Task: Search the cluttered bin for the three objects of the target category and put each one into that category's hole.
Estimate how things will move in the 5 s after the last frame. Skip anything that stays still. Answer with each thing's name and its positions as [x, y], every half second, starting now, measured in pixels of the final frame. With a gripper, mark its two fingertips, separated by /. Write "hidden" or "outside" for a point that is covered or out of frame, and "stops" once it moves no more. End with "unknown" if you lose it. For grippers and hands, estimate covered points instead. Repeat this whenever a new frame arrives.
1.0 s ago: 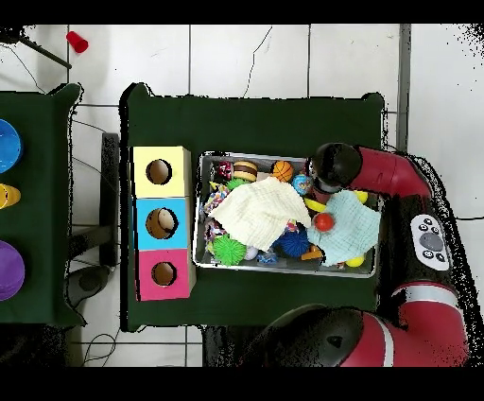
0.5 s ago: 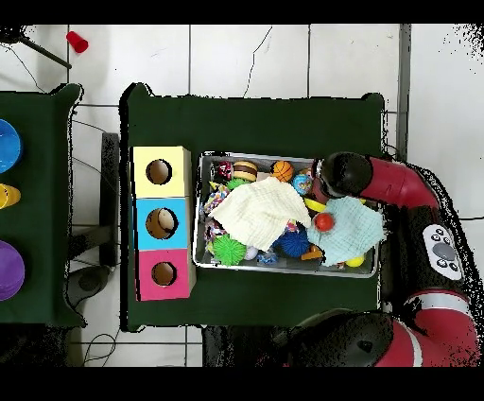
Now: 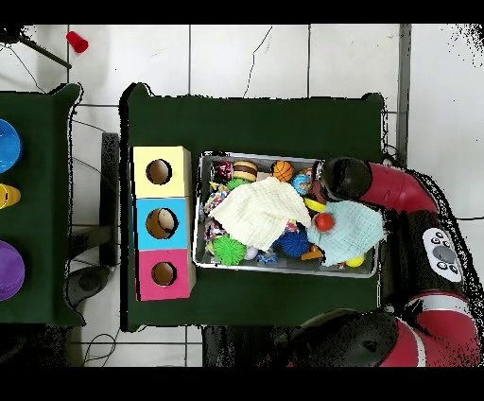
brown toy football: [322, 191] [322, 191] hidden hidden hidden hidden hidden hidden hidden hidden [335, 195]
gripper: [320, 168]/[334, 170] [311, 170]/[326, 171] [301, 169]/[315, 170] [295, 175]/[309, 176] [296, 175]/[309, 176] [300, 174]/[314, 175] [306, 171]/[320, 171] [310, 170]/[318, 170] [312, 170]/[312, 170] [317, 168]/[317, 168] [335, 158]/[335, 158]

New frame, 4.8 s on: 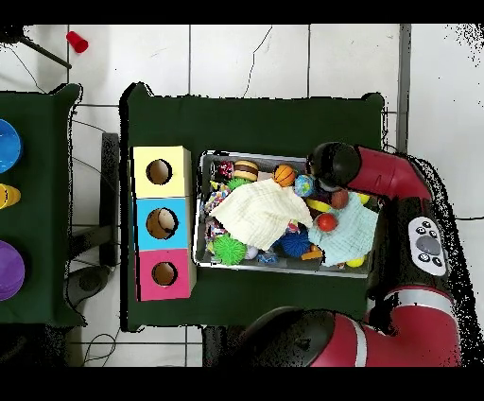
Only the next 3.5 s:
brown toy football: [340, 197] [327, 191] [327, 191] hidden hidden [327, 191] stops
gripper: [328, 163]/[329, 163] [345, 147]/[345, 147] [324, 143]/[324, 143] [285, 155]/[285, 156] [267, 181]/[267, 181] [250, 207]/[250, 208] [229, 237]/[229, 237] [225, 268]/[225, 269]

